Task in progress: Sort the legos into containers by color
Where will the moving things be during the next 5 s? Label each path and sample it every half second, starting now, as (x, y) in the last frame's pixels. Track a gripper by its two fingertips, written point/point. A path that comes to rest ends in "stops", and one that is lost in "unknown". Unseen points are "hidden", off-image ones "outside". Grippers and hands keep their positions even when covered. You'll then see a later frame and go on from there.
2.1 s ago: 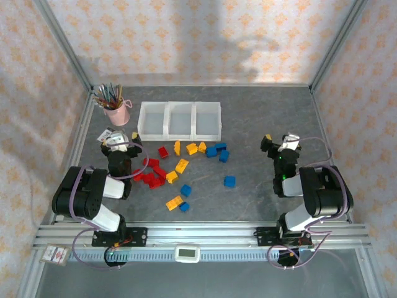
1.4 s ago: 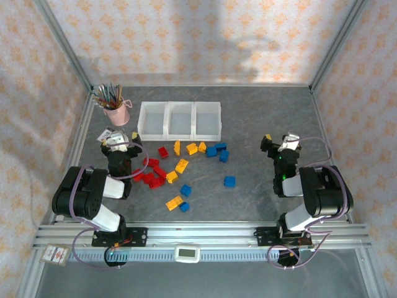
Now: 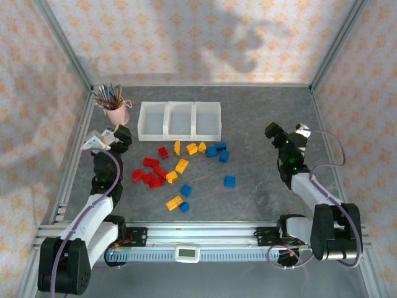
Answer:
blue square brick: (185, 190) (185, 190) (185, 190) hidden hidden hidden hidden hidden hidden hidden (154, 118)
robot's left gripper: (102, 137)/(119, 125) (138, 146)/(155, 137) (173, 173)/(193, 171) (177, 184)/(194, 184) (181, 186)/(193, 188) (184, 185)/(191, 186) (166, 141)/(173, 140) (147, 121)/(153, 119) (146, 116)/(157, 113) (156, 138)/(169, 135) (179, 191)/(193, 191)
robot's right gripper: (273, 125)/(289, 137) (248, 134)/(265, 143) (225, 158)/(244, 163) (222, 167)/(241, 171) (223, 168)/(242, 172) (222, 166)/(241, 171) (213, 153)/(232, 157) (206, 144)/(226, 147) (207, 144)/(227, 146) (212, 153)/(232, 154) (219, 174)/(239, 176)

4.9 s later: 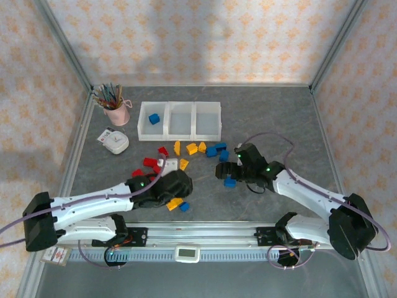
small blue brick: (184, 207) hidden hidden hidden hidden hidden hidden hidden (158, 126) stops
robot's left gripper: (174, 183)/(188, 182) (179, 204)/(194, 203) (179, 206)/(193, 204) (183, 203)/(190, 201) (182, 186)/(189, 184) (145, 135)/(151, 132) (146, 118)/(152, 115) (148, 118)/(159, 114) (181, 147)/(194, 145) (202, 153)/(216, 149) (202, 153)/(216, 149)
robot's right gripper: (219, 172)/(238, 173) (220, 178)/(240, 180) (220, 178)/(239, 180) (220, 177)/(239, 179) (216, 168)/(235, 169) (202, 150)/(221, 152) (198, 144)/(218, 145) (205, 139)/(225, 142) (231, 151)/(250, 156) (237, 152)/(256, 159) (237, 152)/(255, 159)

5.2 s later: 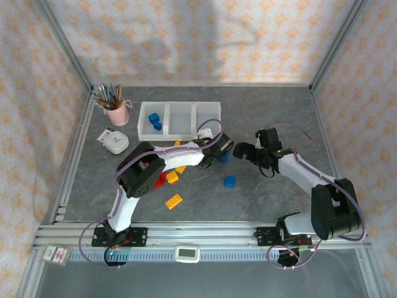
robot's left gripper: (203, 152)/(216, 148) (204, 151)/(213, 148) (202, 150)/(210, 148) (171, 130)/(179, 126) (146, 122)/(154, 118) (146, 118)/(157, 113) (149, 117)/(163, 111) (196, 148)/(211, 145) (213, 154)/(229, 154) (218, 153)/(230, 154) (218, 155)/(224, 155)
robot's right gripper: (237, 152)/(255, 159) (237, 152)/(255, 159) (234, 150)/(252, 156) (209, 154)/(226, 155) (193, 148)/(210, 148) (194, 146)/(212, 146) (207, 142)/(225, 143) (229, 154)/(248, 159) (241, 158)/(258, 167) stops

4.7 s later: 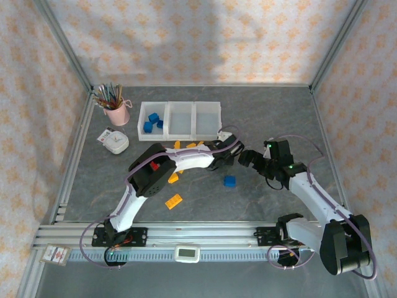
robot's left gripper: (219, 153)/(227, 155) (210, 153)/(216, 153) (162, 132)/(168, 129) (145, 124)/(151, 121) (149, 114)/(158, 110) (147, 115)/(158, 109) (186, 139)/(199, 135) (212, 151)/(227, 149) (208, 147)/(226, 145) (212, 143)/(225, 142) (216, 144)/(225, 144)
robot's right gripper: (241, 159)/(259, 167) (241, 156)/(259, 164) (212, 157)/(229, 159) (193, 150)/(210, 150) (188, 138)/(206, 137) (200, 134)/(217, 135) (222, 148)/(240, 152) (239, 152)/(256, 160) (243, 151)/(260, 160) stops

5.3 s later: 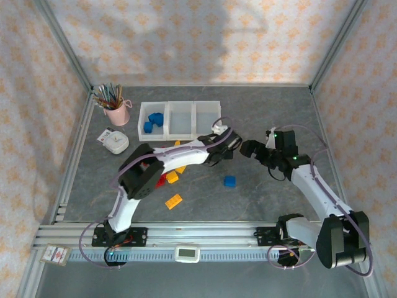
robot's left gripper: (217, 149)/(227, 149) (187, 139)/(197, 137) (149, 123)/(158, 119) (146, 118)/(157, 112) (162, 125)/(176, 119) (202, 169)/(218, 167) (221, 176)/(239, 175) (223, 178)/(235, 178) (219, 176)/(228, 176) (182, 142)/(191, 139) (146, 119)/(154, 115)
robot's right gripper: (242, 149)/(259, 157) (223, 148)/(239, 151) (198, 145)/(215, 146) (197, 139)/(215, 141) (212, 137)/(230, 141) (236, 157)/(254, 165) (250, 160)/(267, 172) (250, 161)/(267, 173) (247, 161)/(263, 172) (212, 156)/(230, 161) (188, 144)/(206, 146)

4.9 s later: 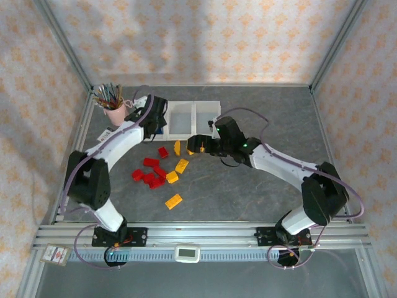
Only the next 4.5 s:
small yellow sloped brick: (200, 146) (200, 146) hidden hidden hidden hidden hidden hidden (178, 130) (178, 130)
robot's left gripper: (148, 123)/(156, 119) (145, 114)/(157, 110) (150, 124)/(166, 119) (150, 143)/(170, 136) (150, 147)/(170, 140) (151, 148)/(170, 140) (142, 144)/(161, 134) (137, 144)/(155, 132) (139, 144)/(158, 133) (147, 154)/(165, 145)
robot's right gripper: (189, 145)/(207, 147) (187, 139)/(205, 141) (198, 146)/(213, 147) (197, 140)/(210, 145) (198, 143)/(207, 146) (201, 144)/(207, 147) (194, 127)/(200, 129) (173, 113)/(183, 114) (183, 123)/(197, 124) (189, 147)/(207, 148)

